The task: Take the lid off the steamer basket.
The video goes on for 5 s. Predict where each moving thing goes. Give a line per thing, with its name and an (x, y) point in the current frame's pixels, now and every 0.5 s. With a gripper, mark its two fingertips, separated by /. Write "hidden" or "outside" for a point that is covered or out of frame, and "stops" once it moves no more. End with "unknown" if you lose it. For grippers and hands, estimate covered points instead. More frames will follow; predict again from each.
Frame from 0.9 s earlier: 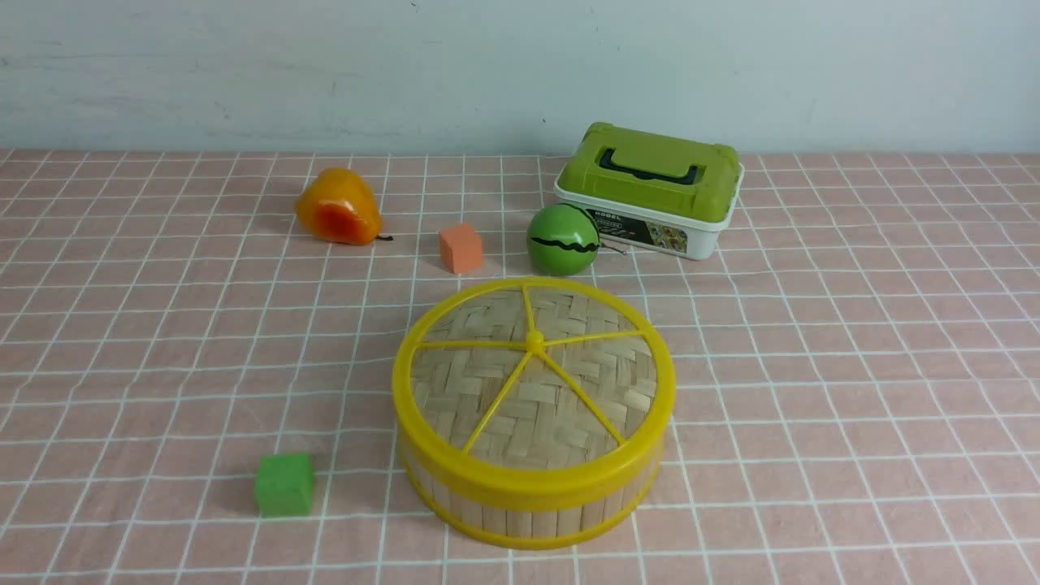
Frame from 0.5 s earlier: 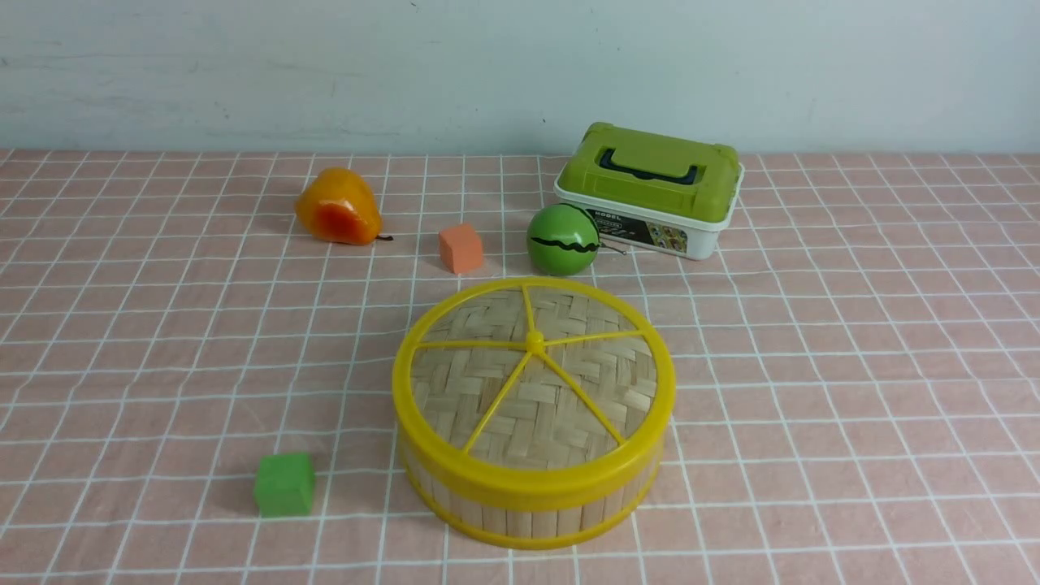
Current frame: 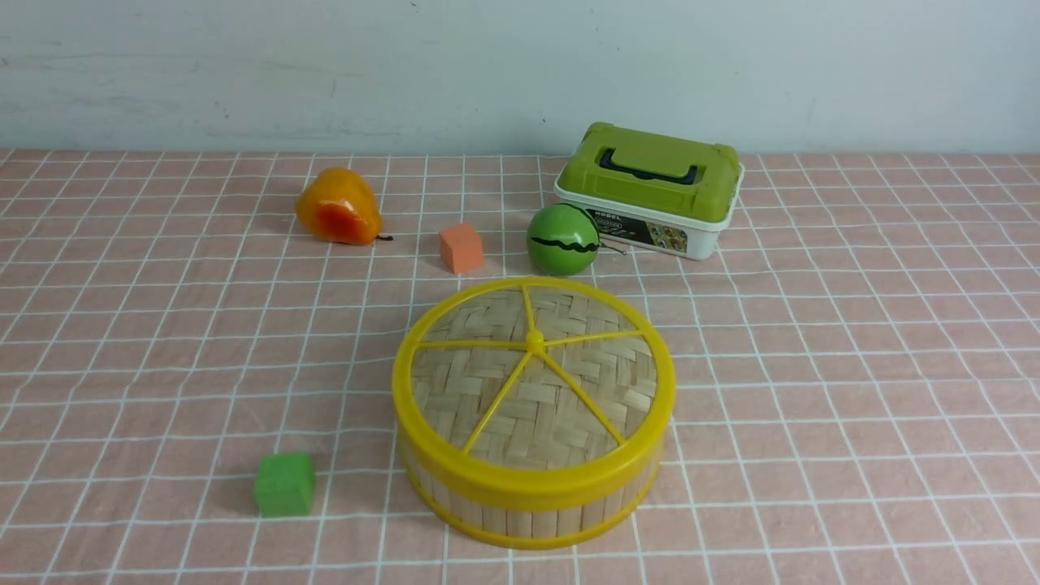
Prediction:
woven steamer lid with yellow rim: (535, 388) (535, 388) (535, 388) (535, 388) (535, 388) (535, 388) (535, 388) (535, 388) (535, 388) (535, 388) (721, 357)
robot's right gripper: outside outside outside outside outside outside (1016, 337)/(1018, 336) (686, 278)/(692, 273) (526, 334)/(569, 301) (525, 349)/(537, 341) (615, 213)/(625, 206)

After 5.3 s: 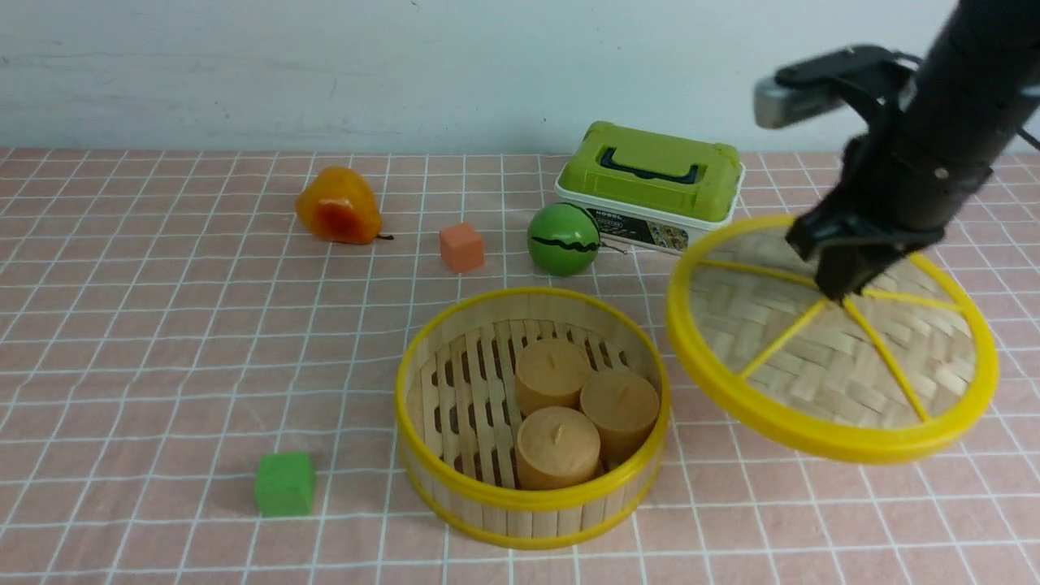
woven steamer lid with yellow rim: (832, 338) (829, 422) stops
robot's right gripper: (825, 284)/(836, 280) (830, 383)/(841, 380) (826, 315)/(863, 308) (1023, 236)/(1025, 236) outside outside outside outside outside stops

